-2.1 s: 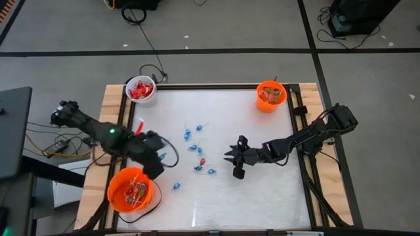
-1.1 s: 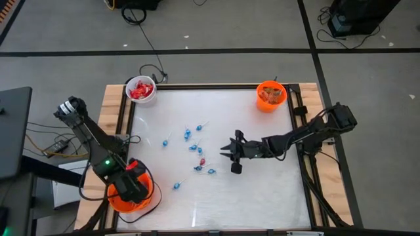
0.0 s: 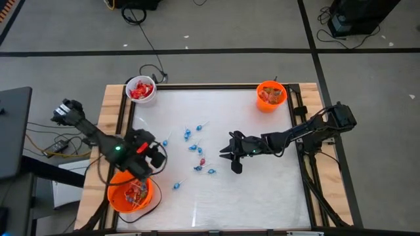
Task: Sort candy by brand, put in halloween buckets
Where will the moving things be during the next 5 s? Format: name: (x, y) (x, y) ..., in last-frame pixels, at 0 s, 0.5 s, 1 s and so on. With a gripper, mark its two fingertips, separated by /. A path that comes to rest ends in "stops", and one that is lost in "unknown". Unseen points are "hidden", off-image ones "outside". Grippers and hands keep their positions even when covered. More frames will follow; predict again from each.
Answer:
robot's left gripper: (156, 139)/(161, 143) (161, 136)/(169, 142) (162, 136)/(171, 142) (164, 140)/(170, 144) (171, 145)/(173, 147) (178, 156)/(180, 160) (174, 163)/(176, 167) (184, 154)/(186, 162) (183, 156)/(185, 163) (181, 161)/(182, 165) (166, 162)/(168, 166)

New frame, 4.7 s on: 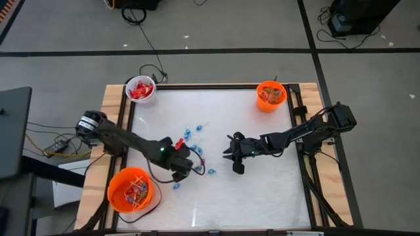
robot's left gripper: (177, 157)/(179, 162) (152, 177)/(154, 181) (123, 193)/(126, 197) (130, 194)/(132, 197) (128, 189)/(133, 194) (130, 179)/(138, 184) (164, 169)/(170, 176) (174, 181)/(179, 187) (172, 181)/(177, 188) (175, 185)/(176, 187) (168, 165)/(169, 166)
robot's right gripper: (223, 157)/(224, 153) (223, 157)/(223, 153) (223, 160)/(223, 156) (223, 163)/(223, 159) (223, 163)/(223, 159) (223, 169)/(222, 165) (222, 169)/(222, 165) (223, 169)/(222, 165) (221, 164)/(220, 160) stops

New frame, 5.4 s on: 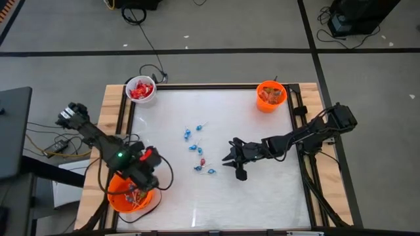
blue lollipop 2: (132, 188) hidden hidden hidden hidden hidden hidden (135, 197) stops
robot's left gripper: (153, 166)/(153, 167) (129, 180)/(129, 180) (132, 183)/(133, 183) (129, 199)/(129, 199) (127, 201)/(130, 204) (131, 205)/(136, 208) (162, 171)/(166, 175) (179, 141)/(183, 145) (197, 124)/(199, 128) (201, 126)/(204, 132) (202, 126)/(204, 129)
robot's right gripper: (223, 165)/(223, 161) (219, 160)/(219, 156) (215, 149)/(215, 144) (214, 148)/(214, 144) (214, 151)/(214, 146) (215, 158)/(214, 153) (217, 161)/(216, 157) (220, 163)/(220, 159) (228, 164)/(228, 161) (228, 164)/(229, 161) (228, 160)/(228, 157)

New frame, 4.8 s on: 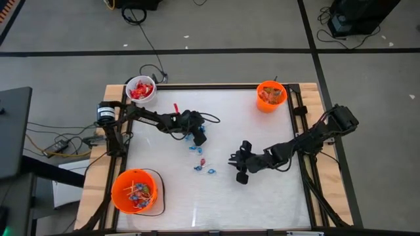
blue lollipop 4: (201, 128) (201, 127) hidden hidden hidden hidden hidden hidden (141, 192) stops
robot's left gripper: (201, 126)/(204, 131) (202, 127)/(204, 129) (197, 142)/(198, 145) (162, 157)/(164, 161) (127, 190)/(129, 193) (127, 188)/(131, 191) (139, 185)/(142, 189) (159, 166)/(162, 170) (177, 145)/(183, 153) (191, 133)/(197, 141) (187, 129)/(193, 136)

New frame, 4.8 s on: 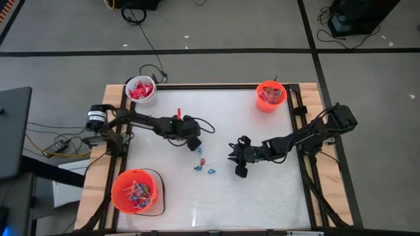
robot's left gripper: (188, 129)/(194, 137) (189, 132)/(193, 137) (192, 134)/(193, 135) (191, 146)/(192, 146) (147, 186)/(147, 186) (130, 188)/(132, 191) (147, 161)/(152, 169) (177, 147)/(180, 154) (183, 130)/(188, 135) (186, 135)/(192, 137) (183, 135)/(189, 137)
robot's right gripper: (228, 159)/(229, 156) (229, 159)/(229, 156) (229, 160)/(229, 157) (230, 162)/(230, 158) (229, 162)/(230, 158) (228, 163)/(228, 160) (227, 163)/(228, 160) (227, 163)/(228, 160) (227, 164)/(228, 161) (228, 169)/(229, 166) (228, 170)/(228, 167)

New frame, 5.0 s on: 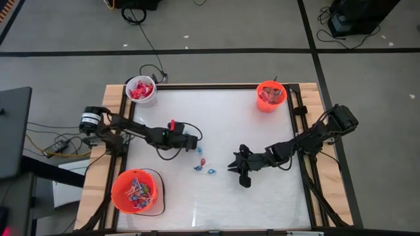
blue lollipop 6: (186, 134) (187, 132) (189, 130) (188, 134) (172, 155) (147, 171) (134, 177) hidden hidden (136, 186) (136, 186)
robot's left gripper: (183, 135)/(189, 137) (185, 133)/(191, 135) (186, 131)/(189, 133) (188, 135)/(188, 135) (169, 167)/(169, 167) (141, 170)/(141, 170) (128, 187)/(128, 187) (123, 181)/(126, 185) (154, 151)/(157, 156) (190, 143)/(194, 147) (196, 143)/(200, 148)

